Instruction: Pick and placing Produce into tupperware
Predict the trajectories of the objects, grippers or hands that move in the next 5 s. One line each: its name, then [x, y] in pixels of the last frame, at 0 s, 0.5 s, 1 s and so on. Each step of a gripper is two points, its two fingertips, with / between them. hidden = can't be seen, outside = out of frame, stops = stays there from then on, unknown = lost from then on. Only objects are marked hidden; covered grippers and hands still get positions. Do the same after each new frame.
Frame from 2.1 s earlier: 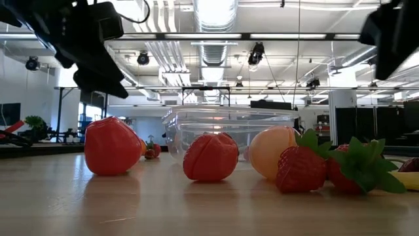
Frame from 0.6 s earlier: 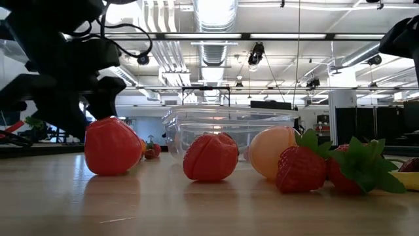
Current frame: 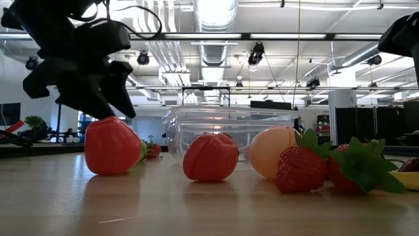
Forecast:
green toy lime: [130, 150] [136, 150] [142, 149] [148, 148] [151, 146] [148, 147] [152, 147] [163, 148] [170, 148] stops
clear plastic container: [230, 136] [230, 136] [230, 136] [231, 136] [234, 136] [235, 136] [235, 136] [235, 136] [235, 136] [235, 136] [240, 136]
robot's left gripper: [134, 117]/[119, 124] [134, 137]/[118, 150] [142, 146]/[127, 160] [151, 143]/[139, 157] [154, 143]/[143, 156] [158, 132]/[147, 142] [147, 120]/[139, 126] [158, 133]/[142, 147] [172, 124]/[160, 134] [169, 127]/[168, 125] [176, 132]/[175, 131]
robot's right gripper: outside outside outside outside outside outside outside/[414, 90] outside/[413, 87] outside/[415, 87] outside/[411, 86] outside/[405, 86]

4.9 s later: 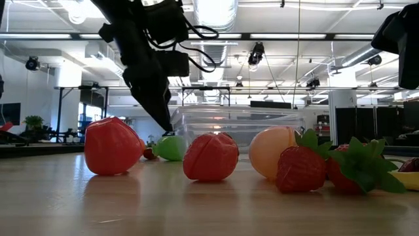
green toy lime: [172, 148] [174, 147] [175, 148] [172, 148] [168, 149] [168, 148] [174, 119] [204, 81] [227, 82] [236, 110] [243, 147]
clear plastic container: [238, 136] [245, 136] [254, 135] [260, 135] [263, 135] [263, 135] [263, 135] [263, 135] [263, 135] [262, 135] [259, 135]
robot's left gripper: [171, 130]/[170, 129] [170, 142]/[171, 142] [184, 132]/[185, 134] [184, 137]/[186, 138] [172, 155]/[168, 159] [172, 154]/[169, 159] [178, 138]/[176, 140] [220, 60]/[223, 44] [244, 98]/[255, 79] [233, 107]/[248, 84] [226, 118]/[239, 102]
robot's right gripper: outside/[406, 86] outside/[401, 85] outside/[394, 84] stops

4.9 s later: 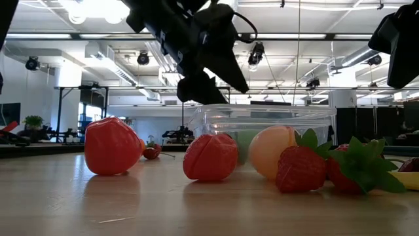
green toy lime: [245, 147] [237, 147] [229, 147] [221, 147] stops
clear plastic container: [262, 134] [247, 136] [231, 137] [216, 138] stops
toy strawberry with green leaves: [229, 149] [213, 149] [197, 149] [181, 149] stops
robot's left gripper: [231, 112]/[245, 93] [226, 117]/[232, 112] [208, 131]/[210, 130] [194, 133]/[195, 133] [220, 62]/[221, 59] [165, 52]/[165, 47] [139, 63]/[138, 58] [135, 68]/[133, 64] [134, 71]/[133, 67] stops
robot's right gripper: outside/[393, 84] [405, 59]/[379, 83] [404, 59]/[379, 83] [405, 58]/[379, 83] [361, 58]/[354, 82] [350, 25]/[343, 54] outside/[376, 90] outside/[389, 125] outside outside outside

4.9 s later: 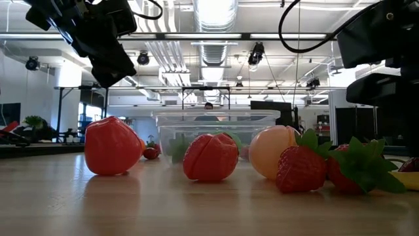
small red toy berry: hidden hidden [333, 56] [273, 66] hidden hidden hidden hidden hidden hidden hidden
robot's left gripper: [134, 71]/[133, 67] [134, 72]/[132, 67] [134, 72]/[133, 67] [134, 72]/[132, 67] [125, 87]/[122, 80] [131, 95]/[126, 88] [134, 102]/[135, 101] [129, 128]/[126, 129] [132, 130]/[127, 131] [133, 145]/[127, 151] [140, 145]/[135, 151]
robot's right gripper: outside outside outside/[409, 107] [247, 56]/[252, 64] [214, 78]/[227, 93] [209, 45]/[223, 64] [278, 63]/[288, 73] [314, 71]/[317, 76] [320, 85]/[324, 87] [316, 90]/[324, 93] [315, 89]/[323, 93]

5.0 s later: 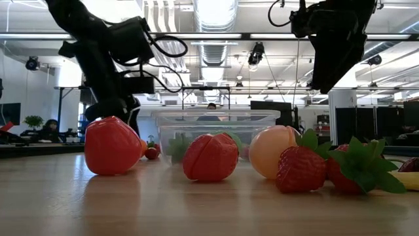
robot's left gripper: [140, 145]/[135, 151] [139, 151]/[135, 158] [138, 152]/[134, 158] [141, 128]/[137, 131] [148, 105]/[146, 107] [137, 129]/[132, 133] [128, 123]/[129, 125] [123, 128]/[123, 131] [122, 129]/[114, 135] [131, 140]/[119, 147] [128, 151]/[116, 160]

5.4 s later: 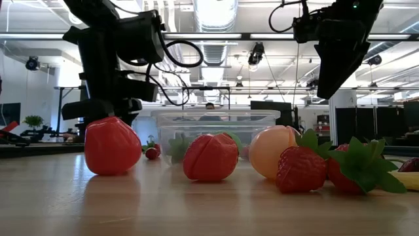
green toy lime: [221, 147] [221, 147] [221, 147] [221, 147] [221, 147] [219, 145] [204, 147] stops
clear plastic container: [216, 138] [216, 138] [216, 138] [216, 138] [216, 138] [213, 136] [201, 139] stops
small orange toy fruit: hidden hidden hidden [179, 81] [191, 106] [185, 125] [183, 145] stops
toy strawberry with green leaves: [181, 149] [181, 149] [181, 149] [181, 149] [181, 149] [180, 148] [168, 149] stops
robot's left gripper: [126, 153]/[115, 162] [126, 153]/[116, 161] [141, 135]/[134, 140] [186, 92]/[179, 87] [197, 116]/[192, 113] [188, 135]/[189, 130] [189, 128]/[190, 120] [168, 90]/[168, 86] [139, 78]/[139, 73] [111, 84]/[104, 75] [112, 90]/[104, 80]
robot's right gripper: [320, 97]/[325, 98] [319, 97]/[324, 98] [320, 97]/[325, 99] [325, 99]/[329, 100] [327, 87]/[334, 89] [326, 76]/[336, 81] [327, 78]/[335, 81] [345, 74]/[344, 83] [352, 43]/[339, 71] outside/[379, 100] outside/[414, 136]

